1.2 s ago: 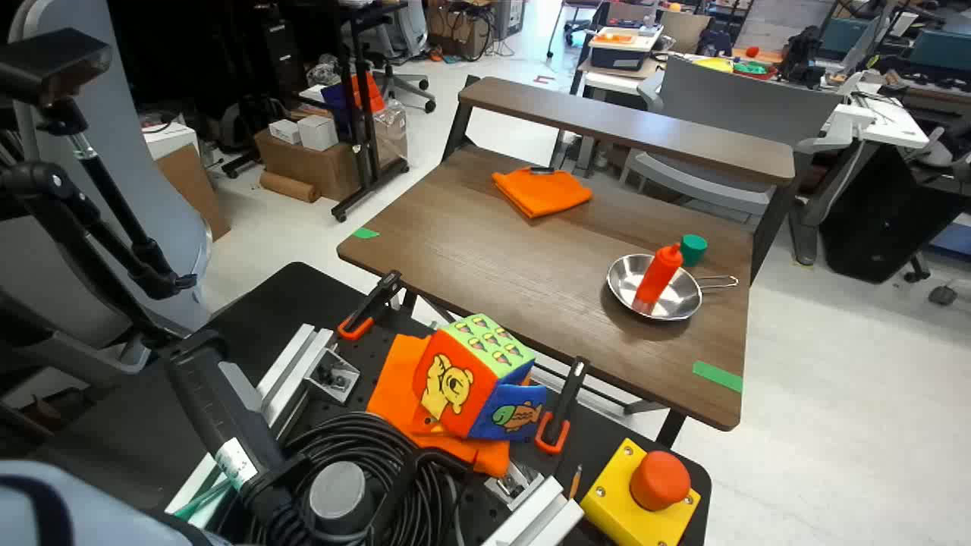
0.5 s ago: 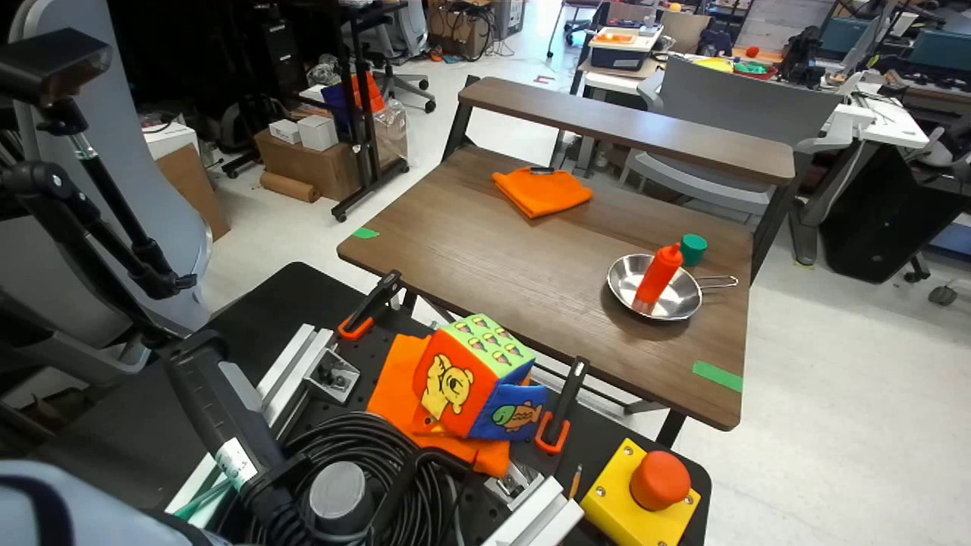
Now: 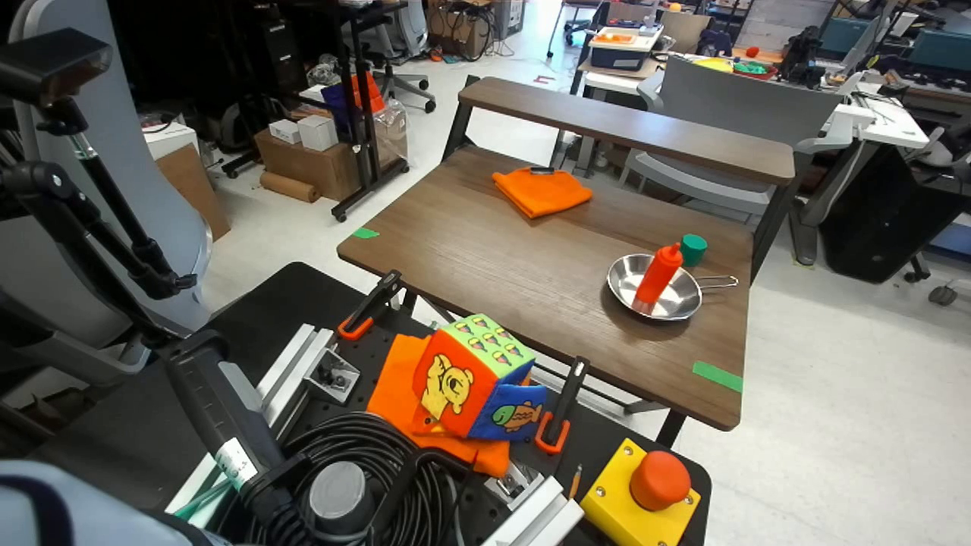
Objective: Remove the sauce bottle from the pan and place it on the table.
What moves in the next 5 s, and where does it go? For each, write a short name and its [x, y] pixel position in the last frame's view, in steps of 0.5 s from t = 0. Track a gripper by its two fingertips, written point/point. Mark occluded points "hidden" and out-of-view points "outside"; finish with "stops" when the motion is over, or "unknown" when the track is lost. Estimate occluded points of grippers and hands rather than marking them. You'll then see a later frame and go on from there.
red sauce bottle: [658, 275] [658, 275] [658, 275] [658, 275] [658, 275] [658, 275] [658, 275] [655, 251] [642, 201] [567, 167] [536, 235]
gripper: outside [794, 0]/outside [809, 109]/[706, 79] [772, 197]/[692, 170] [747, 243]/[674, 222] [720, 264]/[652, 244] [692, 271]/[641, 258] [677, 268]/[651, 262] [655, 193]/[630, 186] [578, 168]/[555, 160] [549, 236]/[525, 229]

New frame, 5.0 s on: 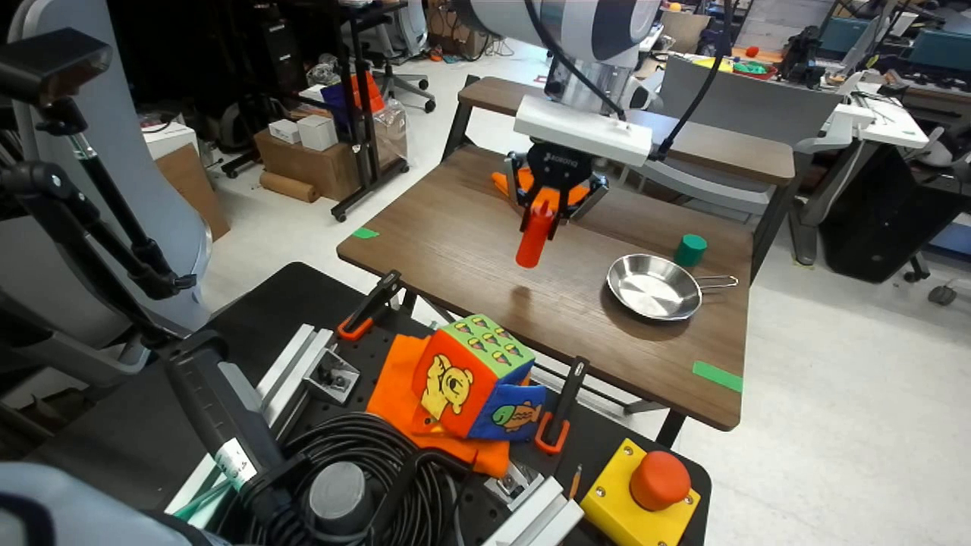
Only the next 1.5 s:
red sauce bottle: [536, 235] [548, 274] [554, 282] [554, 282]
gripper: [549, 236]/[525, 229] [562, 273]/[537, 269] [574, 287]/[527, 281] [619, 259]/[547, 247]

